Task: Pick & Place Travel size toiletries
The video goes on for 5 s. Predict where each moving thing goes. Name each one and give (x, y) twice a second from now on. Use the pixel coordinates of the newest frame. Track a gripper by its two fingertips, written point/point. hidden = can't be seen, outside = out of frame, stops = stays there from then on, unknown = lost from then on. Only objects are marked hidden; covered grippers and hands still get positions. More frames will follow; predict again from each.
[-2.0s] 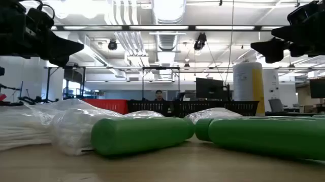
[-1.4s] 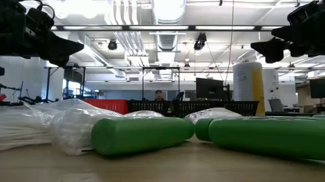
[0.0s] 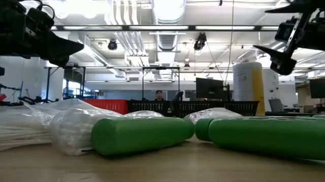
green shampoo bottle: (322, 121) (322, 121) (322, 121) (322, 121) (322, 121) (322, 121) (322, 121) (322, 121) (319, 120) (292, 90) (252, 70)
robot's right gripper: (262, 15)/(253, 47) (260, 4)/(249, 33) (249, 14)/(250, 45) (258, 56)/(283, 77) (280, 84)/(300, 93) outside outside outside outside (281, 93)/(289, 97) (236, 69)/(246, 74)

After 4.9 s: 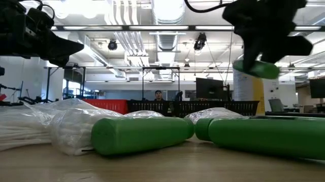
green shampoo bottle: (256, 69) (232, 75) hidden hidden hidden hidden hidden hidden hidden hidden hidden
robot's left gripper: (83, 52)/(83, 52) (83, 52)/(83, 52) (83, 52)/(83, 52) (83, 52)/(83, 52) (83, 47)/(83, 47) (87, 49)/(87, 49) (89, 27)/(89, 27) (95, 52)/(95, 52) (104, 59)/(106, 57) (118, 57)/(122, 53) (121, 63)/(124, 59)
robot's right gripper: (244, 72)/(254, 77) (222, 77)/(231, 80) (218, 96)/(229, 97) (215, 98)/(229, 100) (212, 93)/(228, 96) (210, 89)/(227, 93) (191, 71)/(208, 82) (194, 59)/(212, 70) (202, 58)/(222, 70) (228, 57)/(240, 64) (242, 56)/(251, 61)

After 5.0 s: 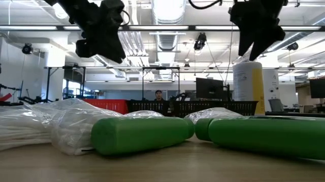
dark disposable razor: hidden hidden hidden hidden hidden hidden (127, 67) (112, 82) hidden hidden hidden
robot's left gripper: (121, 63)/(124, 59) (113, 87)/(114, 85) (115, 109)/(116, 109) (110, 115)/(114, 116) (109, 126)/(113, 128) (113, 126)/(114, 126) (130, 68)/(131, 67) (113, 88)/(115, 88) (110, 106)/(113, 105) (123, 89)/(129, 87) (138, 66)/(139, 62)
robot's right gripper: (242, 56)/(251, 61) (257, 59)/(264, 64) (262, 58)/(266, 62) (262, 58)/(267, 63) (261, 58)/(267, 64) (261, 58)/(266, 64) (261, 56)/(265, 61) (255, 51)/(260, 57) (253, 49)/(261, 57) (250, 47)/(260, 57) (245, 43)/(254, 55)

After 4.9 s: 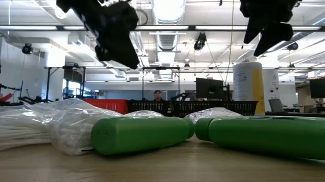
green shampoo bottle: (269, 136) (269, 136) (269, 136) (269, 136) (269, 136) (269, 136) (269, 136) (264, 135) (262, 134) stops
blue disposable razor: hidden hidden hidden hidden hidden hidden hidden (262, 64) (229, 50) (187, 32) (146, 14)
robot's left gripper: (136, 67)/(138, 63) (171, 80)/(173, 76) (153, 77)/(155, 74) (110, 81)/(110, 78) (81, 87)/(79, 84) (78, 82)/(74, 79) (77, 83)/(73, 81) (80, 81)/(76, 79) (101, 40)/(96, 30) (121, 19)/(116, 2) (135, 24)/(130, 5)
robot's right gripper: (246, 44)/(255, 56) (249, 42)/(257, 55) (257, 47)/(267, 60) (269, 75)/(282, 85) (266, 88)/(289, 100) (277, 128)/(302, 130) (292, 146)/(301, 145) (251, 93)/(254, 94) (175, 26)/(176, 27) (146, 17)/(147, 19) (143, 16)/(144, 17)

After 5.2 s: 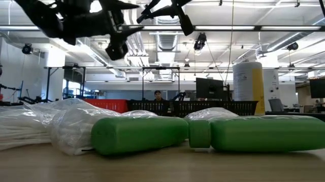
blue disposable razor: (146, 14) (147, 15) (147, 16) (148, 28) (142, 49) (128, 67) (113, 86) (104, 97) hidden hidden hidden
robot's left gripper: (145, 28)/(141, 10) (151, 29)/(147, 12) (150, 22)/(149, 18) (150, 36)/(150, 34) (142, 59)/(142, 57) (118, 83)/(119, 82) (112, 98)/(113, 97) (109, 103)/(112, 100) (110, 95)/(115, 90) (111, 60)/(113, 54) (102, 60)/(105, 54)
robot's right gripper: (143, 16)/(144, 17) (144, 18)/(145, 19) (144, 17)/(145, 19) (141, 13)/(149, 26) (158, 23)/(172, 39) (159, 25)/(174, 41) (161, 29)/(173, 42) (161, 32)/(176, 46) (163, 34)/(178, 47) (172, 55)/(186, 66) (182, 41)/(196, 57)

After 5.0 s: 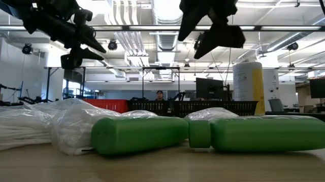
robot's left gripper: (102, 60)/(105, 54) (94, 68)/(96, 61) stops
robot's right gripper: (182, 41)/(196, 57) (192, 59)/(210, 79) (193, 102)/(205, 107) (205, 110)/(208, 110) (201, 114)/(204, 112) (226, 119)/(221, 114) (237, 118)/(232, 111) (228, 116)/(224, 110) (213, 113)/(212, 106) (208, 112)/(208, 106) (206, 111)/(206, 106)

